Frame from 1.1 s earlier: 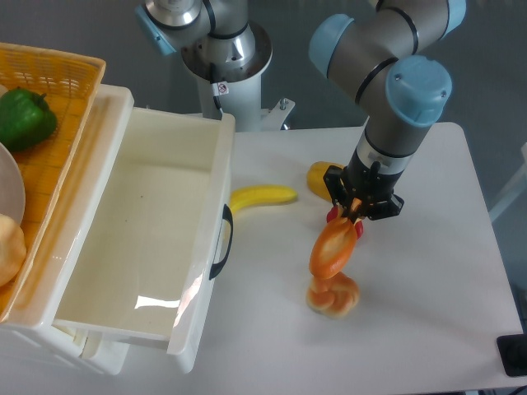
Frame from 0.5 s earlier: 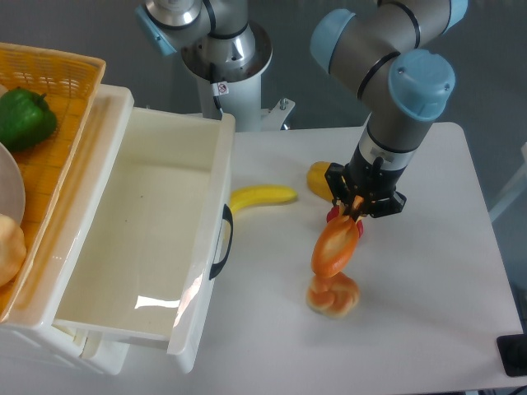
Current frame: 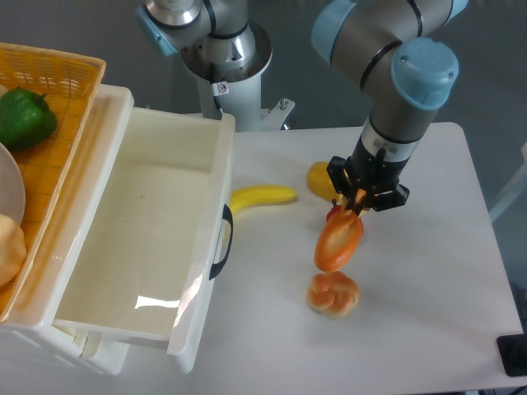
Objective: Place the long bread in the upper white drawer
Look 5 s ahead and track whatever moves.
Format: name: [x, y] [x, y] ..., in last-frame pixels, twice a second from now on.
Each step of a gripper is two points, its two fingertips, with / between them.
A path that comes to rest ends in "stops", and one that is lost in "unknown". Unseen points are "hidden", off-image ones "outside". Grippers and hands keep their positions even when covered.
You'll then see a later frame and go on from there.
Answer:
long orange baguette bread: [348, 220] [344, 213] [327, 210] [303, 203] [278, 190] [253, 172] [221, 166] [182, 174] [153, 196] [145, 214] [144, 215]
gripper: [355, 210]/[355, 210] [354, 203]/[354, 203] [335, 201]/[335, 201] [307, 193]/[307, 193] [281, 180]/[281, 180] [256, 162]/[256, 162] [220, 158]/[220, 158] [183, 163]/[183, 163] [153, 186]/[153, 186] [147, 204]/[146, 204] [160, 213]/[138, 204]

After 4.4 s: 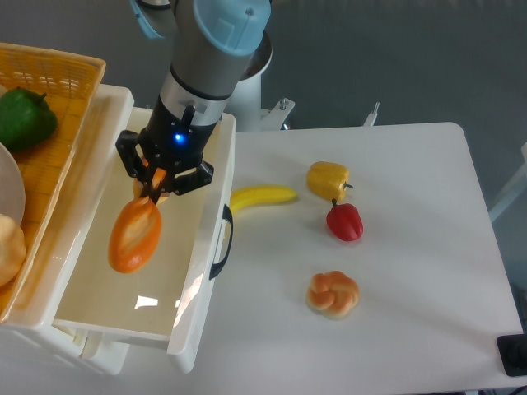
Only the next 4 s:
long orange baguette bread: [145, 213] [144, 215] [143, 217] [142, 219] [154, 235] [169, 258] stops
gripper: [149, 201]/[149, 201] [152, 212]/[138, 206] [165, 215]/[133, 202] [166, 215]/[131, 200] [169, 215]/[127, 197] [171, 215]/[126, 196] [223, 213]/[175, 196] [281, 207]/[225, 190] [339, 206]/[283, 194]

